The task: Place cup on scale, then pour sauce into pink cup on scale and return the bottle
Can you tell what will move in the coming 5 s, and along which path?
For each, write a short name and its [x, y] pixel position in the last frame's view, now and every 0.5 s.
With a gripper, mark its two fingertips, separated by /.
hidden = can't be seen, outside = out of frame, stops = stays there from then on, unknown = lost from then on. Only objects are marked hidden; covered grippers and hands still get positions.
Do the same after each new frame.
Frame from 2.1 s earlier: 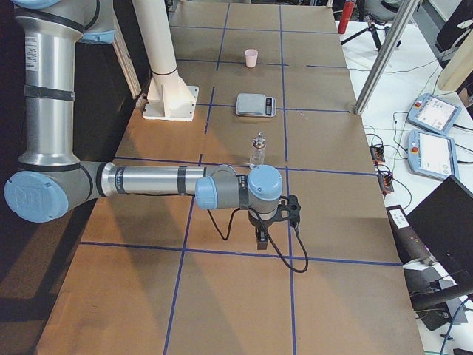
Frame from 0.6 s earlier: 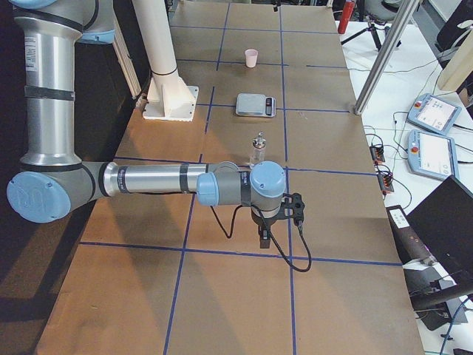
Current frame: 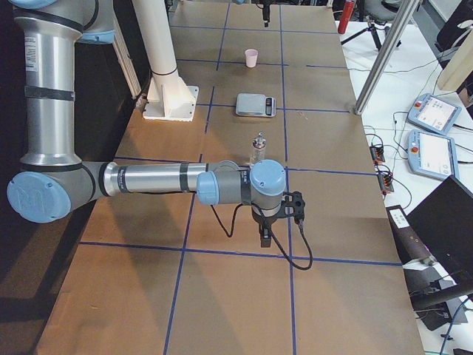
pink cup: [251, 58] [251, 58] [251, 58] [251, 58] [253, 58] [260, 60] [263, 65] [260, 78] [256, 91] hidden hidden
robot's left gripper: [266, 26]/[264, 30] [257, 39]/[257, 44] [254, 45]/[253, 50] [253, 50]/[253, 54] [252, 54]/[252, 54] [255, 49]/[255, 50] [263, 62]/[263, 62] [259, 80]/[260, 80] [255, 86]/[255, 86] [254, 88]/[254, 88] [250, 75]/[255, 81]
robot's right gripper: [263, 215]/[265, 241] [263, 215]/[265, 241] [263, 215]/[265, 241] [263, 215]/[265, 241] [264, 213]/[266, 239] [268, 207]/[271, 232] [268, 205]/[271, 230] [268, 204]/[271, 229] [269, 202]/[272, 227] [269, 201]/[273, 226] [269, 182]/[272, 207]

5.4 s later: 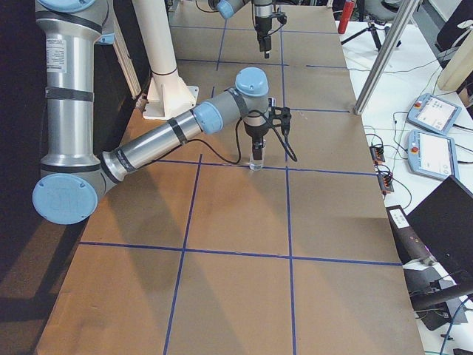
clear glass sauce bottle: [258, 153] [258, 153] [258, 153] [258, 153] [258, 153] [258, 153] [258, 153] [260, 149] [263, 141] [264, 126] [264, 110]
robot's left gripper: [261, 54]/[265, 60] [275, 29]/[278, 35] [283, 13]/[283, 21] [283, 10]/[283, 19] [284, 11]/[283, 19] [284, 11]/[284, 20] [284, 11]/[284, 20] [284, 11]/[284, 19] [283, 11]/[283, 19] [281, 10]/[280, 19] outside/[278, 4]
robot's right gripper: [261, 141]/[261, 162] [246, 116]/[242, 134] [238, 126]/[234, 141] [248, 143]/[245, 158] [254, 148]/[252, 162] [255, 149]/[253, 162] [258, 153]/[255, 166] [261, 150]/[259, 163] [267, 142]/[267, 150] [267, 126]/[271, 132] [270, 112]/[275, 113]

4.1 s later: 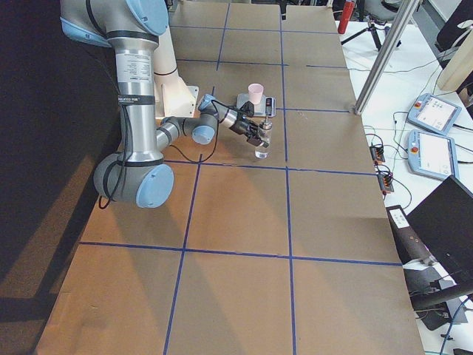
clear glass sauce bottle: [264, 139] [264, 122] [265, 106] [265, 99] [266, 97] [267, 94] stops
robot's left gripper: [283, 11]/[283, 19] [281, 8]/[279, 17] outside/[277, 1] stops
robot's right gripper: [267, 137]/[268, 145] [268, 122]/[272, 127] [269, 109]/[274, 109] [263, 103]/[267, 97] [264, 102]/[268, 93] [270, 98]/[272, 86] [273, 97]/[275, 83] [275, 94]/[277, 80] [274, 102]/[276, 90] [272, 103]/[276, 95] [267, 96]/[272, 93]

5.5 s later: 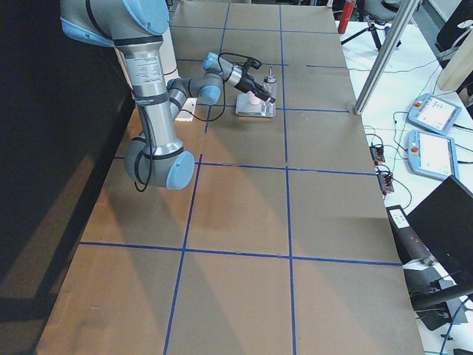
clear glass sauce bottle: [269, 93] [271, 115] [272, 137] [270, 147] [267, 150] [266, 152] stops
robot's right gripper: [270, 97]/[274, 101] [277, 113]/[278, 123] [277, 136]/[276, 147] [274, 147]/[274, 157] [270, 147]/[270, 158] [270, 148]/[270, 159] [269, 148]/[269, 160] [262, 144]/[262, 159] [246, 159]/[247, 174] [242, 157]/[244, 174] [250, 171]/[256, 191]

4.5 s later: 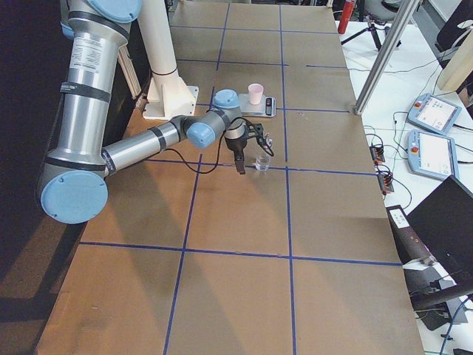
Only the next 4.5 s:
robot's right gripper: [243, 157]/[244, 174] [252, 174]/[258, 194] [257, 215]/[266, 240] [256, 236]/[262, 262] [266, 236]/[269, 263] [267, 230]/[268, 257] [269, 223]/[269, 249] stops

